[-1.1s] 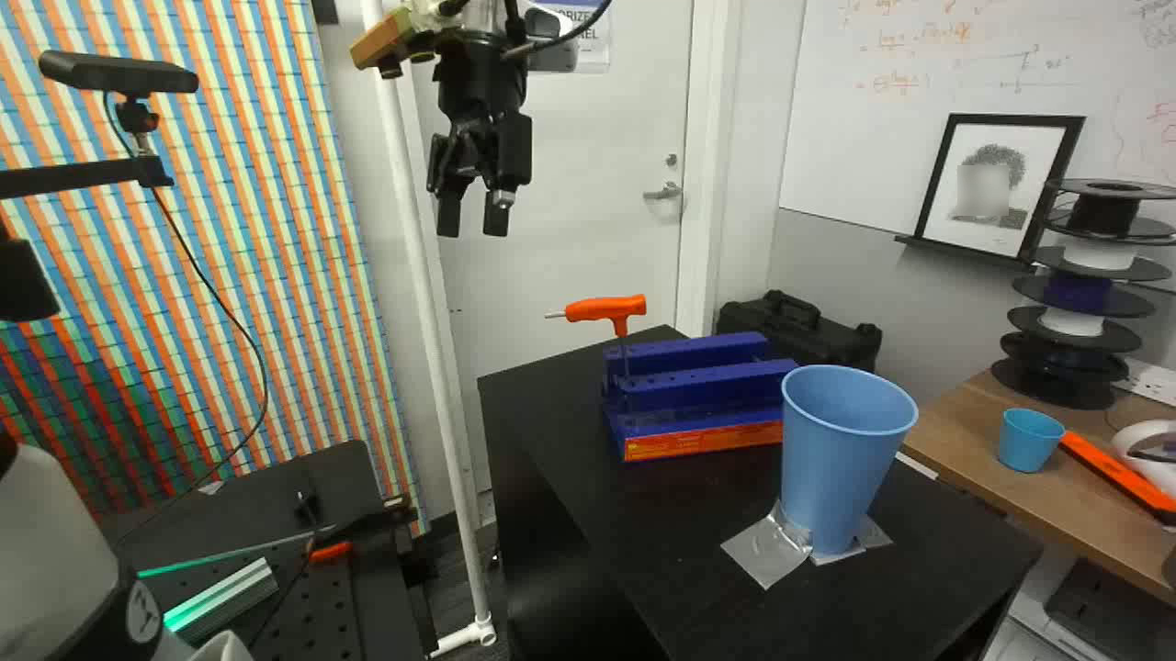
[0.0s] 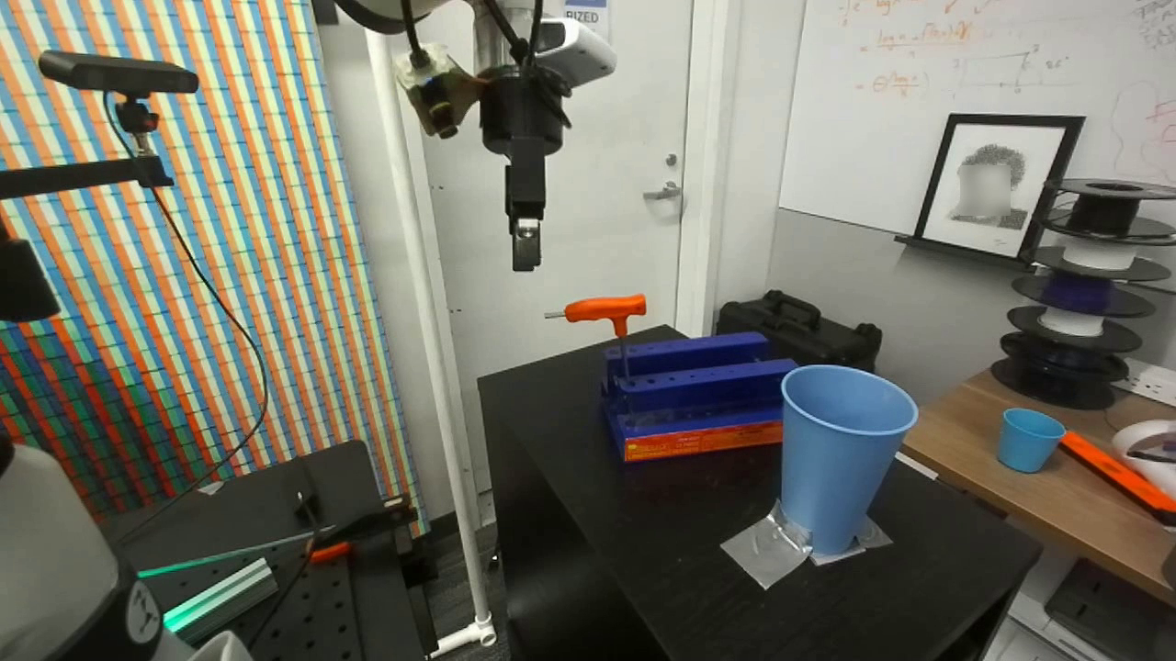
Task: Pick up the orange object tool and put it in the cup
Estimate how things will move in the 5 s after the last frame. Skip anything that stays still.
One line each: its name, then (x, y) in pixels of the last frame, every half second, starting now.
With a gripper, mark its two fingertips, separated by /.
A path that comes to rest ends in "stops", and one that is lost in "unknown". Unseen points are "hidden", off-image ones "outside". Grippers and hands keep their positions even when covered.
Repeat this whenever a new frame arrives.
orange T-handle hex key: (616, 334) (616, 334) (616, 334) (617, 318) (619, 303) (621, 280) (620, 228) (631, 179) (697, 171) (777, 160) (828, 162)
gripper: (526, 267)/(523, 272) (582, 296)/(594, 295) (598, 323)/(616, 317) (612, 339)/(618, 337) (616, 327)/(621, 325) (615, 281)/(620, 279) (615, 226)/(619, 225) (624, 180)/(629, 180) (692, 179)/(698, 180) (777, 164)/(781, 166) (837, 160)/(837, 161)

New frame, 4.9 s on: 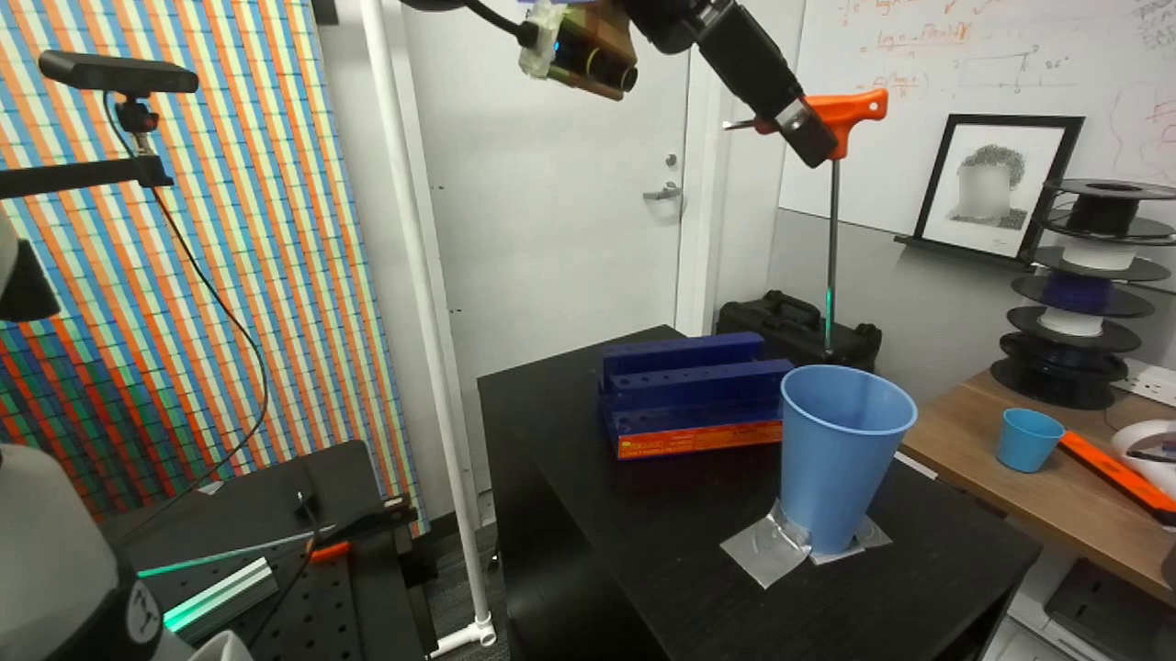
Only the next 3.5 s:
orange T-handle hex key: (829, 156) (826, 179) (824, 202) (832, 185) (830, 195) (826, 274) (800, 393) (788, 414)
gripper: (826, 160)/(827, 161) (838, 194)/(837, 193) (820, 230)/(819, 229) (835, 176)/(834, 176) (829, 185)/(828, 187) (837, 223)/(835, 224) (838, 225)/(832, 231) (780, 153)/(758, 166)

